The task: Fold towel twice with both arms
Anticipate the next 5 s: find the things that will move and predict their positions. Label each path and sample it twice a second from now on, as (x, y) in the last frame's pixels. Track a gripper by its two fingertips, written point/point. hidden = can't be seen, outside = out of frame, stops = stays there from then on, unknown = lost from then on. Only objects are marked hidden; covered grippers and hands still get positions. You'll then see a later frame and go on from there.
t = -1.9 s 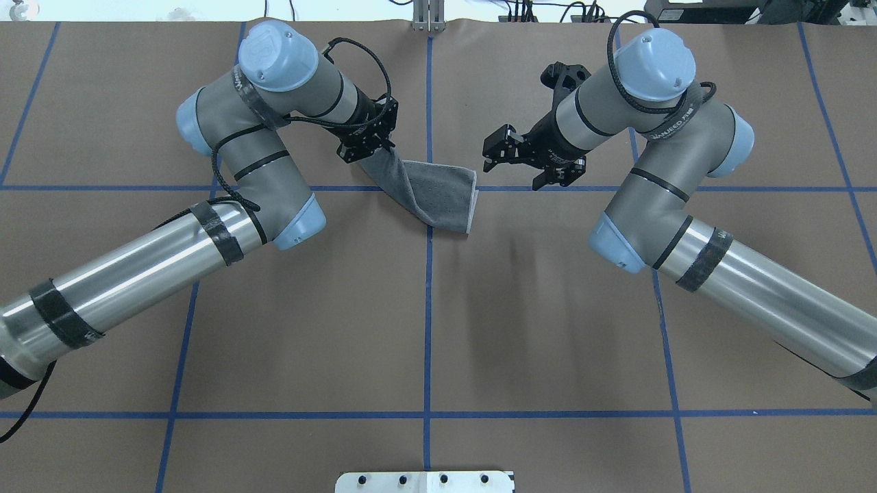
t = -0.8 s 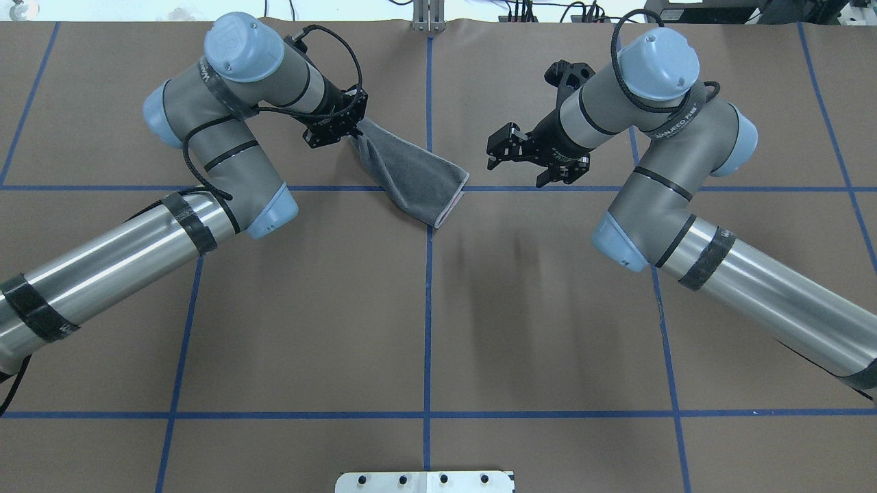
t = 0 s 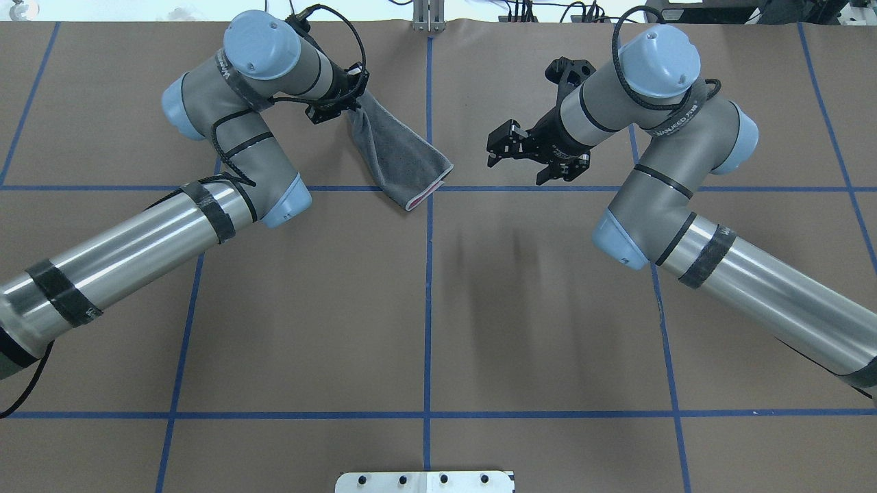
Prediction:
grey and pink towel: (399, 153) (394, 151) (389, 149) (385, 148) stops
robot's left gripper: (355, 107)/(356, 106) (327, 91)/(352, 70) (270, 75)/(306, 44) (244, 83)/(280, 51) (238, 88)/(273, 56) stops
robot's right gripper: (491, 164)/(535, 180) (484, 160)/(529, 177) (466, 155)/(509, 180) (412, 161)/(451, 193) (391, 163)/(425, 199) (382, 160)/(413, 196) (388, 168)/(418, 203) (392, 173)/(421, 207) (395, 180)/(418, 206) (398, 184)/(415, 203) (405, 189)/(405, 190)

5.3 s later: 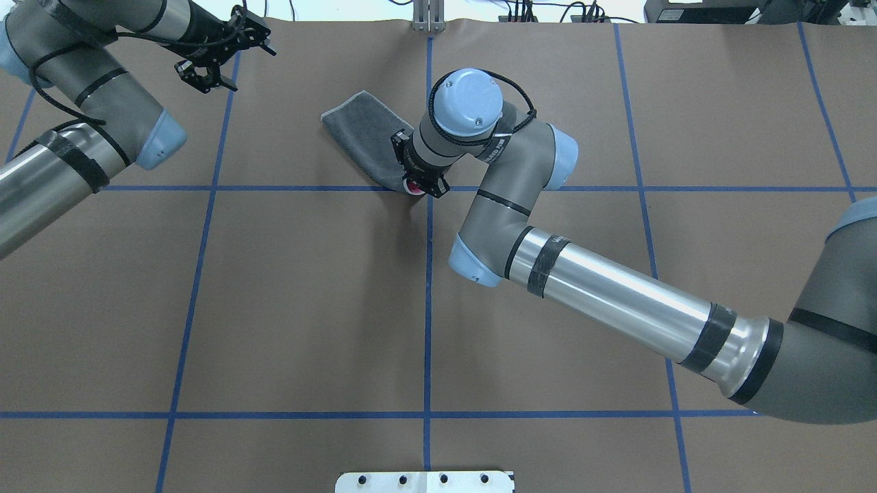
grey and pink towel: (381, 144) (400, 150) (412, 167) (413, 187) (411, 209) (409, 230) (406, 241) (396, 257) (391, 263) stops
robot's left gripper: (237, 87)/(272, 55) (237, 87)/(272, 55) (236, 87)/(272, 55) (232, 93)/(267, 61) (231, 93)/(267, 61) (229, 95)/(264, 63) (228, 96)/(263, 64) (229, 95)/(264, 64) (234, 94)/(270, 62) (252, 131)/(288, 99) (304, 210)/(341, 177)
robot's right gripper: (413, 177)/(413, 177) (437, 179)/(438, 180) (439, 203)/(439, 204) (432, 225)/(432, 226) (422, 246)/(422, 246) (400, 268)/(400, 269) (378, 288)/(378, 289) (375, 293)/(375, 294) (369, 270)/(379, 295) (406, 219)/(432, 269) (445, 224)/(479, 269)

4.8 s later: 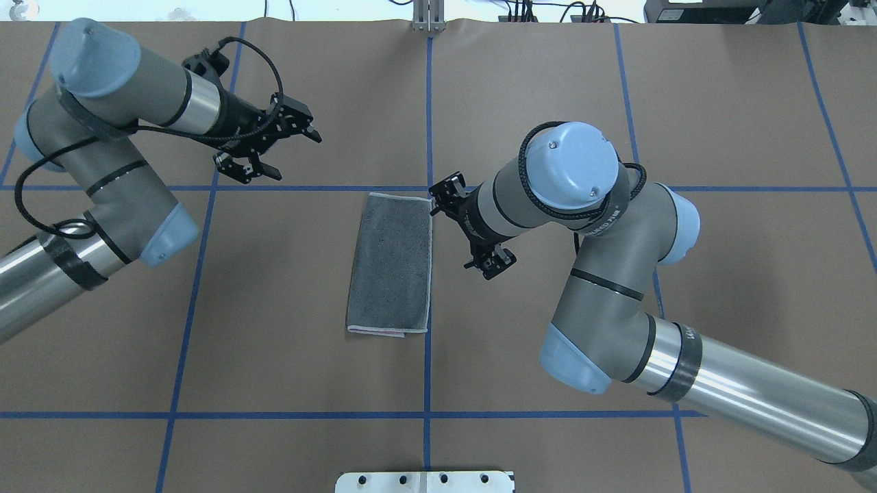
robot's left gripper: (282, 175)/(318, 141) (321, 257)/(358, 225) (325, 302)/(362, 271) (333, 318)/(369, 290) (344, 321)/(370, 302) (349, 322)/(370, 307) (353, 320)/(369, 309) (358, 316)/(359, 316) stops
robot's right gripper: (436, 215)/(466, 263) (441, 234)/(481, 275) (430, 262)/(479, 289) (429, 271)/(480, 291) (430, 273)/(481, 292) (432, 273)/(483, 292) (433, 274)/(484, 293) (431, 281)/(482, 299) (420, 302)/(471, 318) (396, 301)/(442, 322) (390, 296)/(434, 320)

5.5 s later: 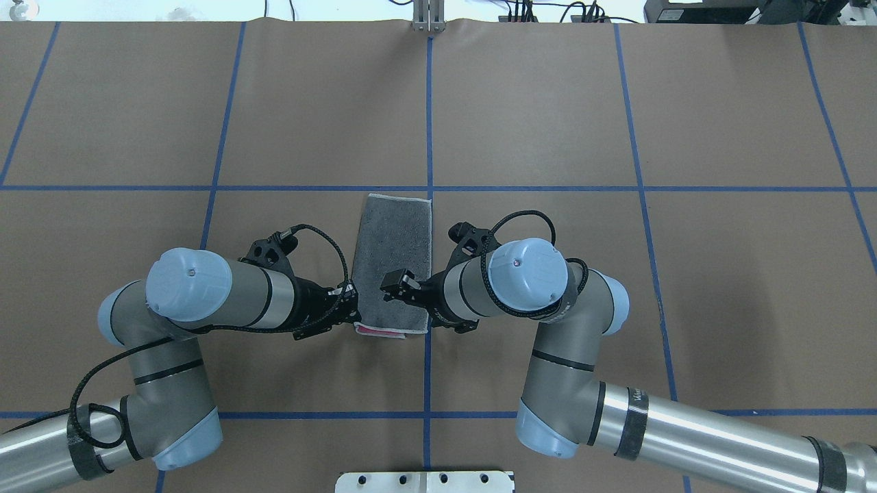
grey and pink towel: (392, 264) (392, 264) (392, 264) (392, 264) (392, 264) (392, 264) (392, 264) (392, 264) (392, 262) (392, 256) (393, 245)
robot's left gripper: (358, 317)/(359, 316) (358, 317)/(358, 316) (358, 317)/(358, 316) (357, 317)/(358, 316) (357, 317)/(358, 317) (357, 317)/(357, 317) (357, 317)/(357, 316) (357, 317)/(358, 316) (359, 316)/(360, 316) (359, 300)/(360, 300) (365, 276)/(365, 276)
robot's right gripper: (387, 297)/(431, 321) (383, 299)/(426, 323) (382, 306)/(426, 330) (385, 310)/(428, 333) (386, 311)/(427, 334) (384, 309)/(425, 333) (383, 314)/(417, 334) (397, 324)/(399, 325) (397, 319)/(398, 320) (401, 297)/(402, 298) (399, 272)/(400, 273)

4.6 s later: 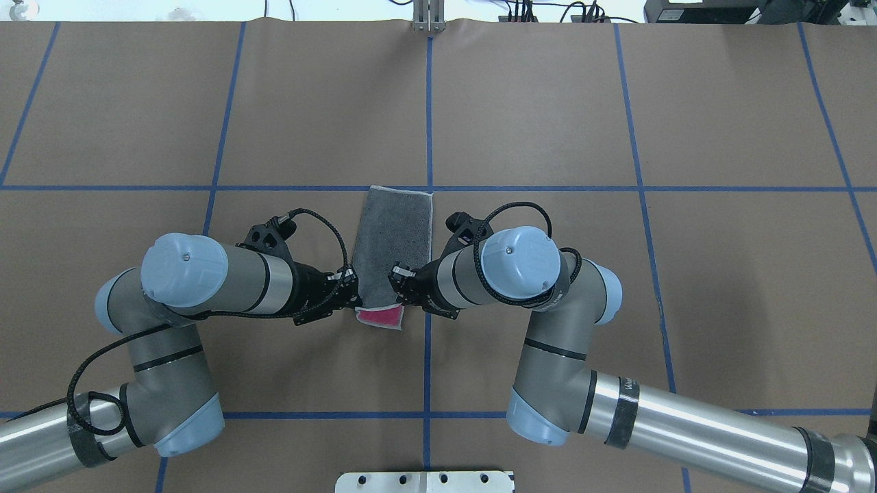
grey and pink towel: (392, 255) (395, 240) (404, 221) (404, 221) (403, 222) (403, 222) (401, 211) (399, 203) (400, 201) (403, 195) (405, 191)
robot's left gripper: (358, 293)/(359, 293) (374, 267)/(374, 267) (374, 228)/(374, 228) (369, 222)/(370, 222) (370, 227)/(370, 227) (374, 224)/(374, 224) (385, 201)/(385, 201) (388, 179)/(388, 178) (395, 174)/(395, 174) (400, 163)/(401, 163) (405, 157)/(405, 157)
robot's right gripper: (403, 290)/(404, 290) (398, 267)/(399, 268) (399, 262)/(400, 263) (396, 262)/(398, 263) (376, 247)/(404, 268) (396, 218)/(435, 250) (415, 215)/(454, 246) (420, 214)/(458, 244) (425, 214)/(464, 244) stops

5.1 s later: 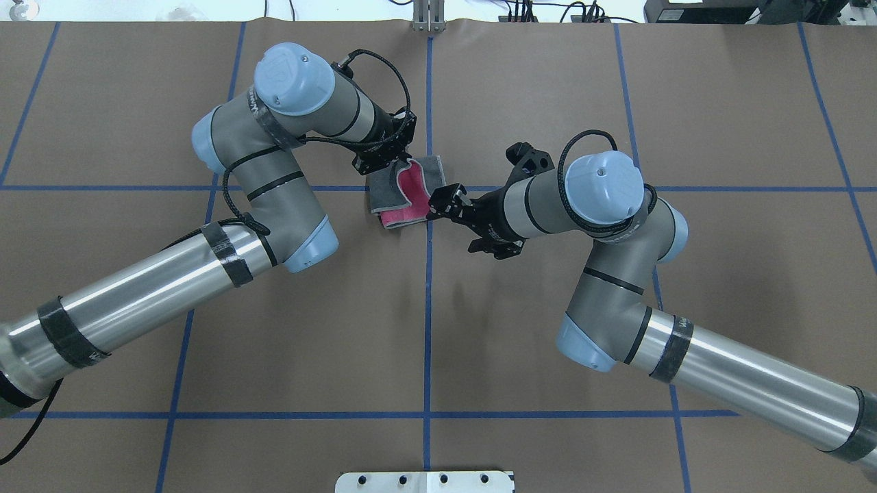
grey and pink towel: (406, 190) (409, 189) (415, 185) (418, 184) stops
robot's left gripper: (406, 157)/(406, 156) (417, 153)/(417, 153) (424, 149)/(424, 149) (433, 147)/(433, 147) (439, 148)/(440, 148) (440, 169)/(465, 143) (424, 146)/(458, 109) (347, 119)/(382, 83) (185, 124)/(226, 102) outside/(30, 133) outside
robot's right gripper: (430, 216)/(468, 246) (430, 215)/(469, 245) (434, 214)/(472, 244) (436, 212)/(474, 242) (438, 209)/(476, 239) (446, 202)/(484, 232) (451, 192)/(489, 222) (468, 171)/(506, 202) (587, 119)/(631, 134) (735, 95)/(786, 90) (824, 115)/(875, 108)

